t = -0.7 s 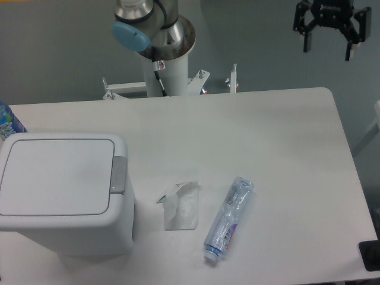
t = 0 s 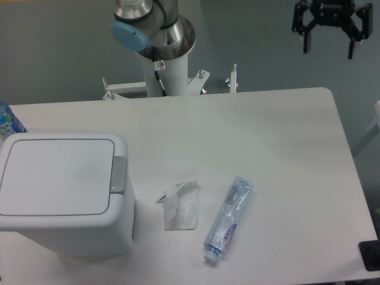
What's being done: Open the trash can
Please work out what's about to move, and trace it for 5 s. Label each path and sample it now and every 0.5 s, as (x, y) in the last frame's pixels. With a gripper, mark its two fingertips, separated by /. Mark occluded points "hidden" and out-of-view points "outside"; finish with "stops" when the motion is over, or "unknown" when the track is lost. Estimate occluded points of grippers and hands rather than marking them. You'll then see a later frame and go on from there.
white trash can lid: (56, 177) (56, 177) (56, 177) (56, 177) (56, 177) (56, 177) (56, 177) (56, 177) (56, 177) (23, 161) (7, 166)
gripper: (350, 55)/(309, 50) (335, 85)/(288, 86) (278, 121)/(232, 122) (224, 155)/(182, 151) (187, 178)/(143, 172) (177, 183)/(133, 176) (169, 183)/(125, 175) (168, 184)/(124, 177) (167, 186)/(124, 178) (167, 186)/(124, 179) (174, 185)/(126, 176)

